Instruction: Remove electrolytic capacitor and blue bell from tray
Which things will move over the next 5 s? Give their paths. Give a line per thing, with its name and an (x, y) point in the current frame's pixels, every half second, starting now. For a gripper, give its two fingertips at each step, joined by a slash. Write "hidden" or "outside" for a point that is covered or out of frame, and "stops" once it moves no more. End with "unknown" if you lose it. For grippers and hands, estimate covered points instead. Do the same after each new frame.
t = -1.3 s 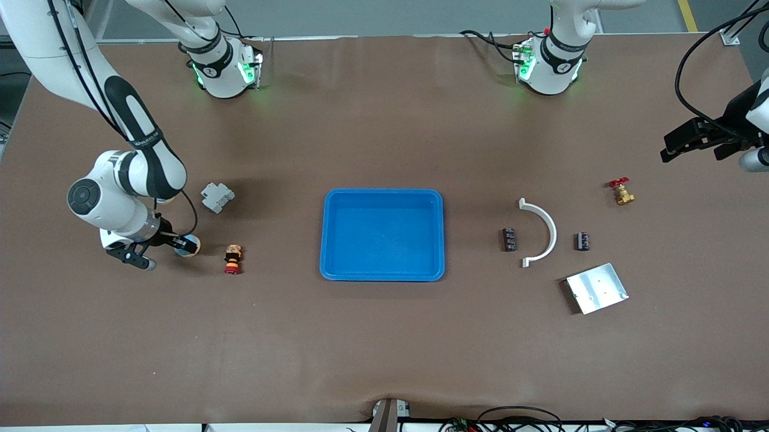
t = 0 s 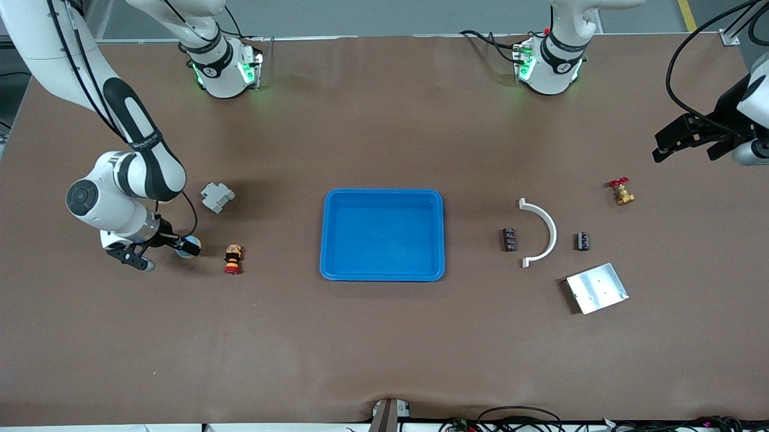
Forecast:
robot's right gripper: (171, 241)/(196, 252) (171, 241)/(196, 252) (171, 242)/(197, 252) (162, 244)/(189, 253) (136, 245)/(167, 254) (109, 253)/(144, 258) (55, 251)/(95, 255) (22, 223)/(68, 227) (18, 198)/(64, 201) (34, 177)/(80, 177) (39, 175)/(86, 174)

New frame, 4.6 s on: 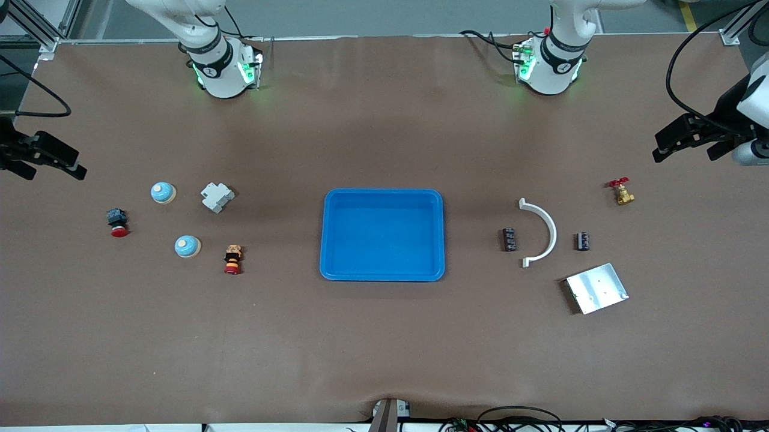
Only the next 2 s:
robot's right gripper: (37, 176)/(83, 176) (39, 175)/(86, 174) (41, 161)/(88, 163) (56, 157)/(105, 159) (55, 158)/(105, 160)

